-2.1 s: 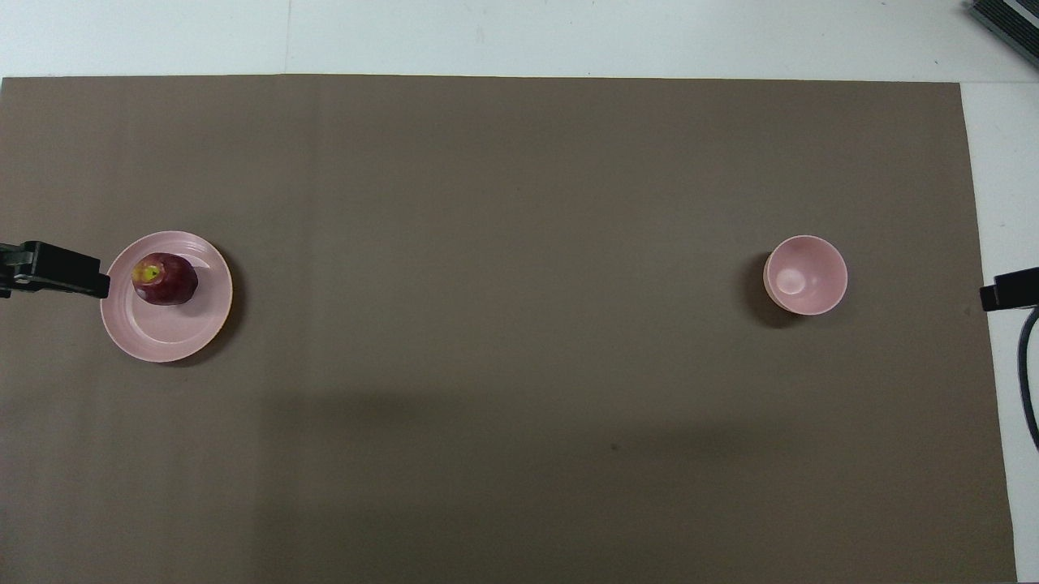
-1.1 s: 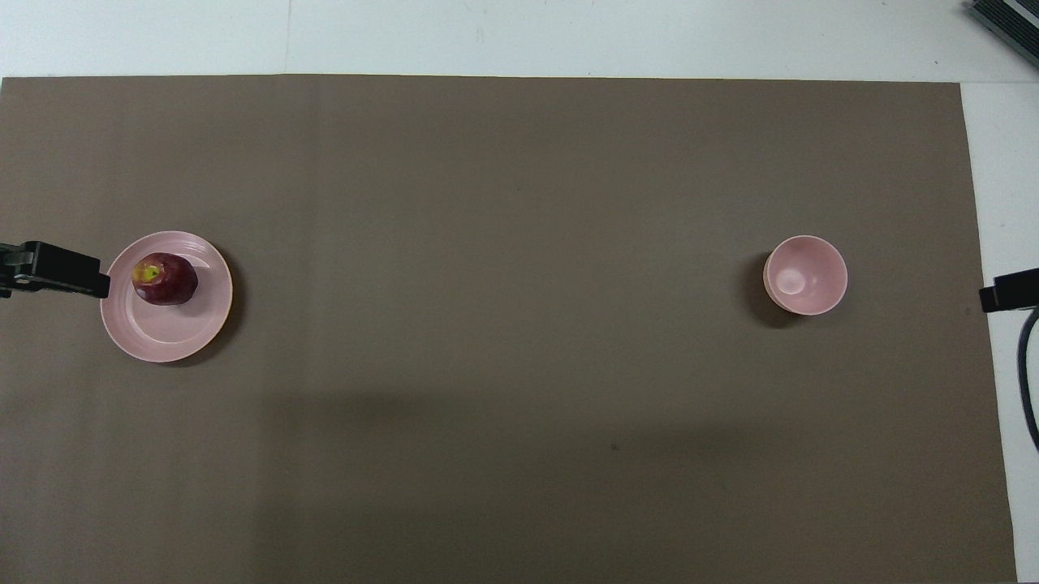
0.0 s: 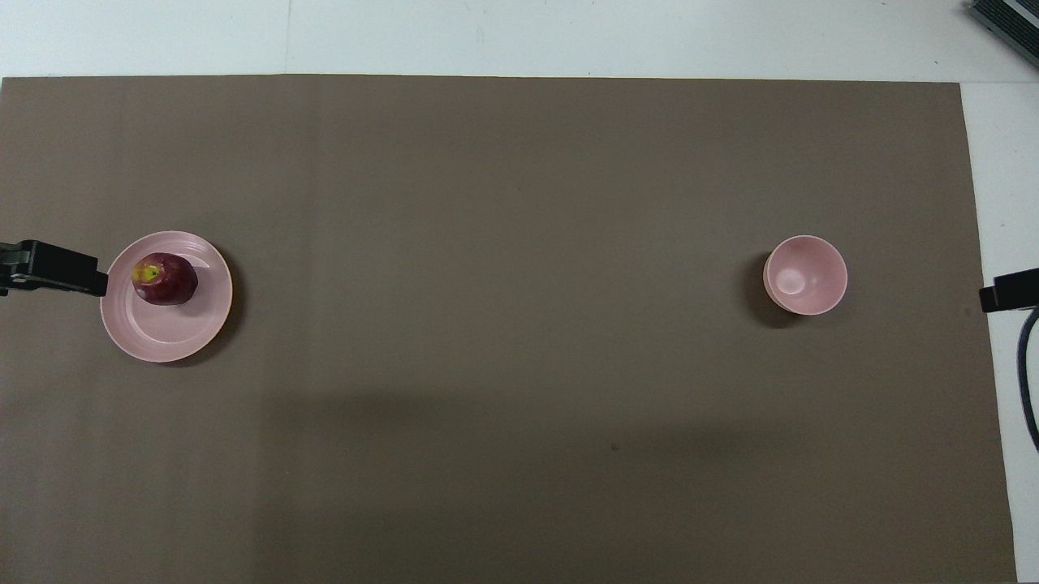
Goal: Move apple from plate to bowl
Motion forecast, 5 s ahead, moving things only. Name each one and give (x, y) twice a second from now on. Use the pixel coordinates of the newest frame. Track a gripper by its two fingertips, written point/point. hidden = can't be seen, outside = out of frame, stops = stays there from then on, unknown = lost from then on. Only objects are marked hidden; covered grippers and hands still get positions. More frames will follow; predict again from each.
dark red apple: (164, 279) (164, 279) (164, 279) (164, 279) (164, 279) (164, 279) (164, 279) (162, 278) (134, 263) (134, 262) (192, 266)
robot's left gripper: (96, 283)/(2, 283) (97, 276)/(7, 278) (78, 249)/outside (125, 227)/(53, 232) (169, 241)/(105, 245) (197, 261)/(138, 265) (198, 268)/(140, 272) (187, 264)/(140, 267) (165, 251)/(114, 253) (151, 253)/(95, 254) (226, 255)/(170, 257)
robot's right gripper: outside/(990, 300) outside/(990, 300) outside/(989, 300) outside/(988, 300) outside/(988, 300) outside/(988, 300) outside/(988, 300) outside/(987, 300) outside/(982, 304) (1037, 295)/(953, 314) (973, 285)/(917, 304)

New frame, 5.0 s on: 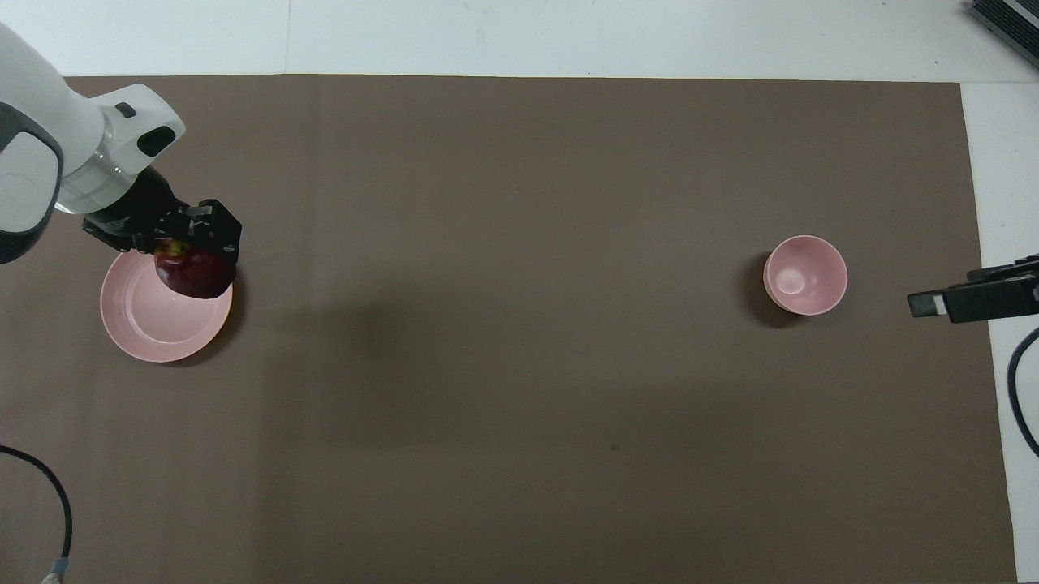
dark red apple: (195, 266) (259, 273) (314, 285) (373, 301) (537, 306) (611, 299) (659, 297) (704, 297) (738, 298) (750, 298) (750, 298)
robot's left gripper: (231, 255)/(175, 257) (296, 261)/(243, 264) (346, 265)/(295, 282) (441, 288)/(397, 323) (560, 280)/(525, 331) (654, 264)/(632, 328) (698, 267)/(684, 330) (743, 266)/(730, 333) (763, 265)/(751, 332) stops
robot's right gripper: (969, 284)/(914, 303) (905, 266)/(865, 278) (895, 254)/(858, 262) (864, 258)/(838, 273) (814, 266)/(799, 276) (770, 271)/(754, 284) (758, 269)/(751, 265) (741, 276)/(730, 268) (737, 282)/(726, 273) stops

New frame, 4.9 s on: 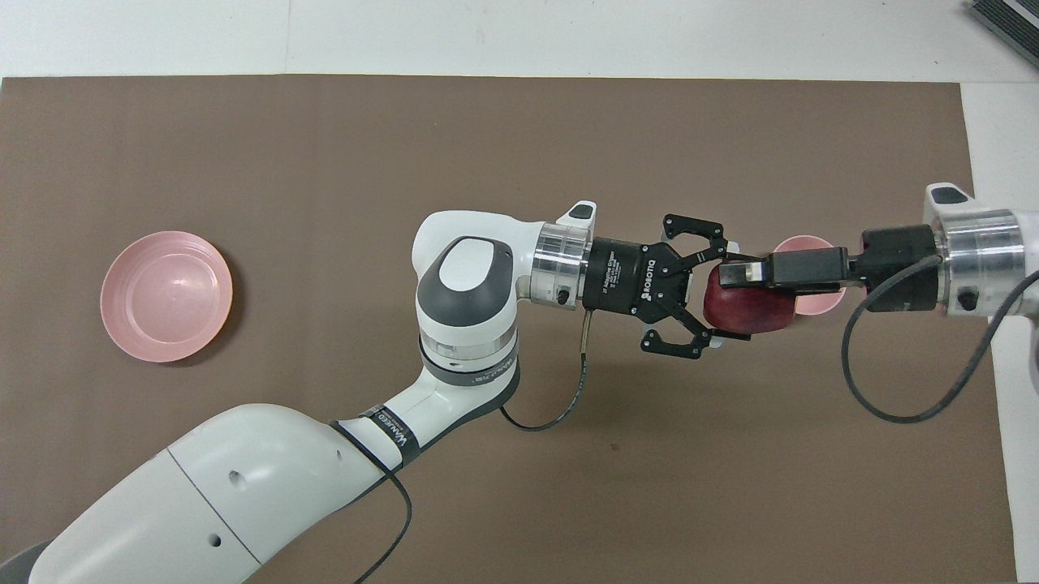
dark red apple: (750, 298) (750, 298) (756, 300) (792, 310) (844, 298) (828, 278) (818, 269) (812, 268) (808, 268) stops
robot's left gripper: (763, 264)/(751, 331) (758, 254)/(741, 338) (704, 259)/(668, 330) (639, 277)/(587, 328) (552, 291)/(491, 322) (510, 267)/(442, 293) (450, 226)/(380, 259) (326, 199)/(255, 220) (242, 198)/(169, 211) (142, 216)/(57, 221) (114, 272)/(24, 277)
robot's right gripper: (731, 282)/(722, 273) (732, 283)/(722, 274) (753, 291)/(738, 284) (839, 292)/(807, 301) (845, 264)/(803, 291) (837, 230)/(801, 266) (832, 229)/(798, 265) (825, 233)/(792, 268) (815, 239)/(782, 272) (826, 244)/(793, 276) (822, 246)/(789, 278)

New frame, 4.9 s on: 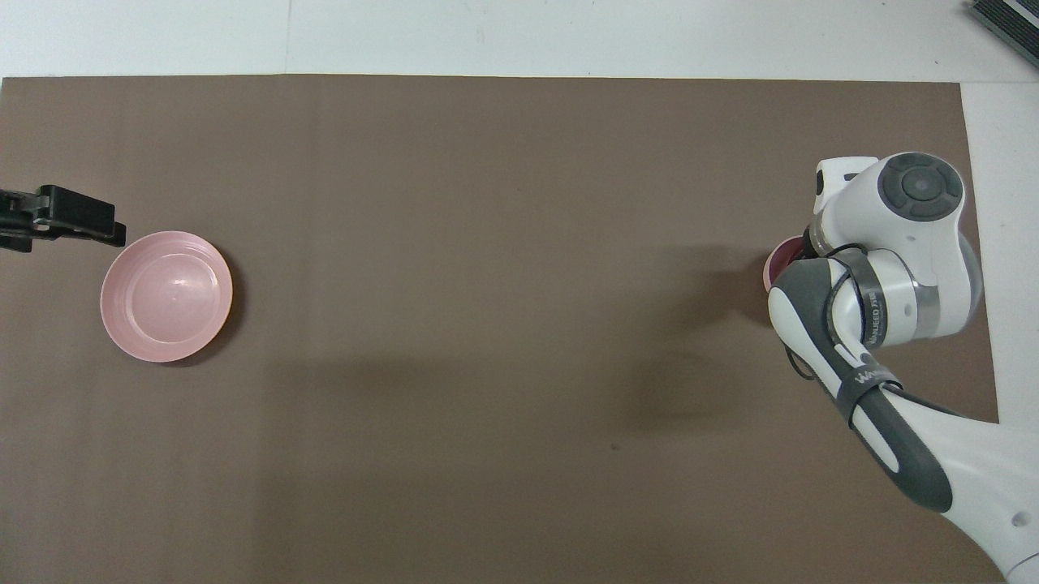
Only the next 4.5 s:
robot's left gripper: (113, 259)/(23, 265) (101, 280)/(7, 282) (95, 281)/outside stops
robot's right gripper: (823, 248)/(790, 279) (819, 245)/(786, 277) (822, 243)/(783, 280) (823, 238)/(780, 277) (879, 236)/(815, 260) (946, 289)/(868, 290) (1031, 330)/(947, 329) outside/(1017, 327) outside/(1004, 316) outside/(979, 308)

